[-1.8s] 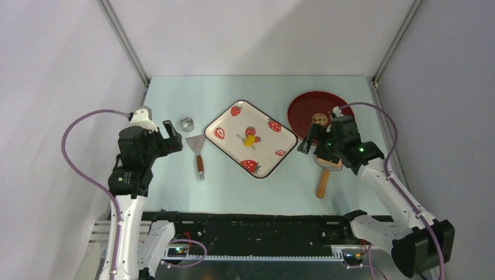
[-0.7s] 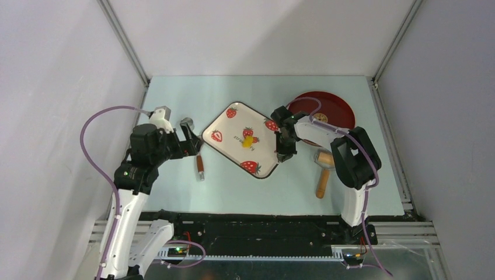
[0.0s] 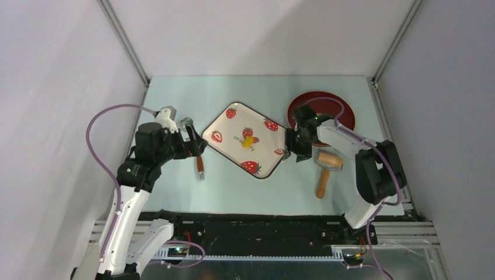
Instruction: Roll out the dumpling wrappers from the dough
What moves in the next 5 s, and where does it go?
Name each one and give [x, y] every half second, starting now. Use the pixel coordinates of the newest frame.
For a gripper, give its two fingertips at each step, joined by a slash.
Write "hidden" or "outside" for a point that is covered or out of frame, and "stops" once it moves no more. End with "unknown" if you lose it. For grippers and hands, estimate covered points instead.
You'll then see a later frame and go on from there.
strawberry-print tray: [248, 140] [247, 139] [246, 141] [249, 152] [254, 158] stops
yellow dough: [247, 142] [246, 141] [246, 143] [252, 154] [257, 161] [258, 162] [258, 162] [258, 162] [258, 162] hidden [258, 162]
wooden dough roller: [326, 172] [326, 172] [326, 172] [326, 172] [326, 172] [326, 172] [326, 172] [324, 171] [321, 161] [302, 161] [293, 160]
robot's left gripper: [186, 144]/[206, 142] [185, 145]/[206, 142] [186, 146]/[206, 144] [186, 146]/[207, 144] [187, 148]/[207, 146] [194, 153]/[214, 151] [210, 156]/[231, 154] [210, 151]/[231, 149] [206, 140]/[227, 144] [245, 146]/[255, 171] [260, 133]/[278, 152]
robot's right gripper: [284, 159]/[296, 161] [276, 156]/[284, 161] [282, 157]/[282, 157] [292, 159]/[292, 159] [296, 160]/[299, 160] [308, 148]/[326, 151] [322, 178]/[336, 184] [318, 182]/[325, 184] [319, 179]/[324, 180] [300, 170]/[305, 170] [290, 172]/[295, 173]

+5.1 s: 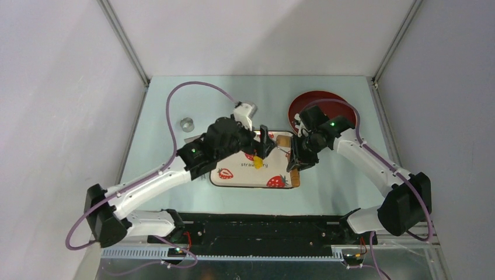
wooden dough roller: [292, 159] [278, 154] [265, 152] [265, 152] [263, 154] [262, 155] [261, 155] [260, 153] [262, 150] [269, 148] [269, 149]
robot's left gripper: [257, 135]/[276, 143] [256, 165]/[266, 156] [255, 151]/[259, 144] [254, 151]/[257, 145] [256, 149]/[257, 146] [257, 146]/[257, 146] [251, 150]/[251, 150] [250, 148]/[250, 148] [250, 149]/[258, 137] [245, 147]/[260, 164] [249, 144]/[253, 167]
robot's right gripper: [289, 170]/[294, 171] [277, 164]/[282, 164] [265, 163]/[270, 163] [265, 163]/[269, 163] [264, 165]/[269, 165] [263, 166]/[268, 166] [261, 173]/[275, 172] [258, 172]/[264, 171] [268, 167]/[274, 166] [271, 164]/[277, 164] [272, 166]/[278, 166]

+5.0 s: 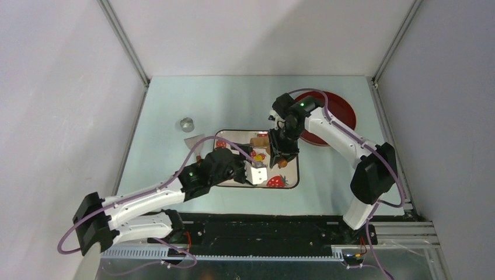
robot's left gripper: [251, 145]/[254, 166] [262, 142]/[263, 153] [262, 141]/[263, 153] [257, 139]/[259, 150] [256, 145]/[257, 151] [257, 151]/[257, 151] [259, 151]/[259, 151] [260, 154]/[260, 154] [262, 158]/[262, 158] stops
robot's right gripper: [272, 167]/[278, 167] [271, 169]/[277, 168] [269, 165]/[275, 165] [268, 166]/[274, 166] [266, 168]/[272, 168] [266, 164]/[272, 164] [267, 158]/[273, 158] stops

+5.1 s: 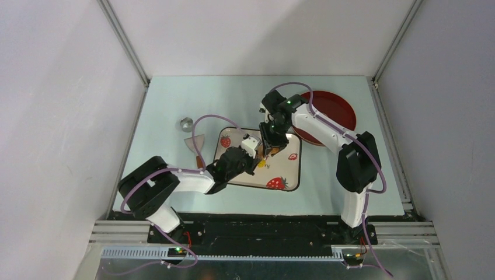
wooden dough roller: [264, 152] [262, 146] [270, 149] [271, 151] [272, 153] [271, 151] [270, 148] [271, 152] [271, 150] [271, 143] [266, 146]
robot's left gripper: [261, 157]/[261, 157] [262, 152]/[262, 152] [269, 158]/[269, 158] [270, 160]/[270, 160] [273, 163]/[273, 163] [272, 156]/[272, 156] [269, 157]/[269, 157] [272, 161]/[272, 161] [273, 162]/[273, 162] [272, 150]/[272, 150] [266, 156]/[266, 156]
robot's right gripper: [265, 156]/[271, 155] [265, 149]/[271, 148] [271, 153]/[278, 153] [272, 157]/[278, 156] [275, 163]/[281, 162] [273, 153]/[279, 153] [270, 154]/[276, 153] [273, 159]/[279, 159] [272, 158]/[278, 158] [272, 147]/[278, 147] [266, 151]/[272, 151]

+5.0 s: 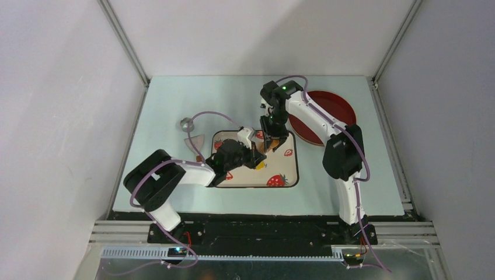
robot's right gripper: [266, 152]/[272, 151] [268, 155]/[274, 155] [271, 159]/[277, 160] [270, 150]/[276, 150] [266, 153]/[272, 153] [266, 153]/[272, 153] [267, 152]/[273, 153] [268, 153]/[274, 154] [267, 156]/[273, 158] [263, 158]/[268, 161] [255, 156]/[261, 158]

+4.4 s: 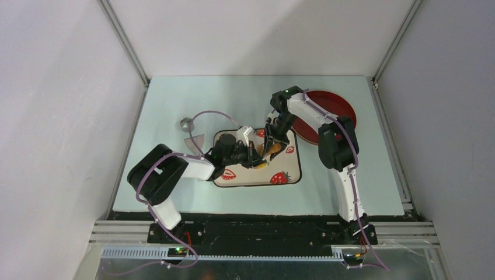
wooden dough roller: [267, 150] [260, 147] [256, 145] [266, 149] [270, 151] [273, 152] [275, 152] [272, 147] [268, 144] [267, 147] [265, 148]
robot's left gripper: [266, 160]/[266, 160] [260, 158]/[260, 158] [256, 152]/[256, 152] [266, 158]/[266, 158] [269, 162]/[269, 162] [272, 163]/[272, 163] [274, 163]/[274, 163] [270, 153]/[270, 153] [265, 154]/[265, 154] [263, 159]/[263, 159] [261, 158]/[261, 158]
robot's right gripper: [263, 158]/[269, 161] [257, 156]/[262, 158] [253, 151]/[259, 153] [264, 157]/[269, 159] [266, 160]/[271, 162] [269, 161]/[274, 164] [271, 162]/[276, 164] [268, 153]/[273, 155] [263, 153]/[267, 156] [260, 157]/[265, 160] [259, 156]/[263, 159]

